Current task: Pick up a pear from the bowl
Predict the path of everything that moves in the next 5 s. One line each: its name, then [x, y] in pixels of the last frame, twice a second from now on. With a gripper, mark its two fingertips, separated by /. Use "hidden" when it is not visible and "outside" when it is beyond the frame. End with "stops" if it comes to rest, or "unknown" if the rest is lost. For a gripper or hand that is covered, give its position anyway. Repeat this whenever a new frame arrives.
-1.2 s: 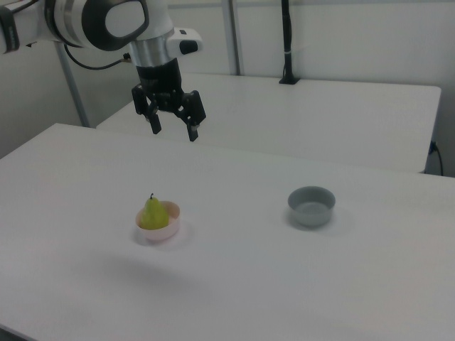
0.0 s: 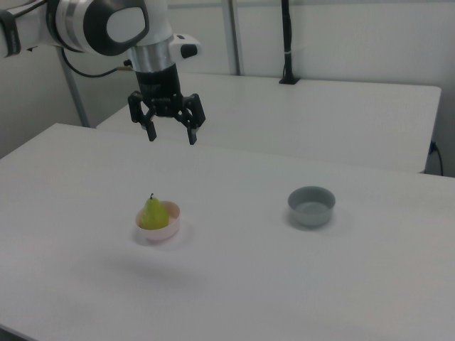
green pear: [154, 215] [154, 215] [154, 215] [154, 215] [154, 215] [155, 208] [160, 191] [174, 155] [212, 170] [250, 186] [278, 211]
gripper: [192, 143]/[156, 140] [170, 172]/[134, 170] [169, 195]/[136, 193] [166, 211]/[135, 208] [162, 216]/[142, 215] [163, 214]/[145, 213] [168, 194]/[149, 192] [182, 154]/[162, 152] [216, 150]/[193, 150] [266, 178]/[242, 177] [290, 218]/[266, 216]

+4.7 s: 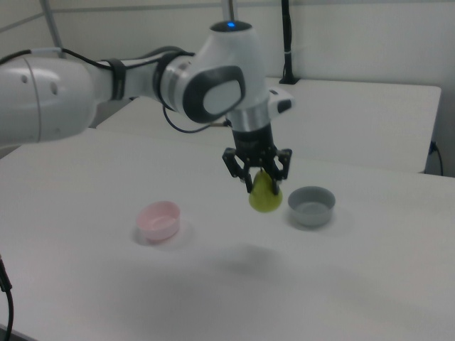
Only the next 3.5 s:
green pear: [265, 193] [286, 223] [290, 232] [292, 238] [293, 243] stops
gripper: [277, 193]/[253, 192] [298, 225]/[275, 223] [302, 239]/[280, 236] [307, 243]/[275, 239] [308, 217]/[271, 213] [255, 174]/[214, 170] [191, 137]/[155, 128] [176, 134]/[142, 127]

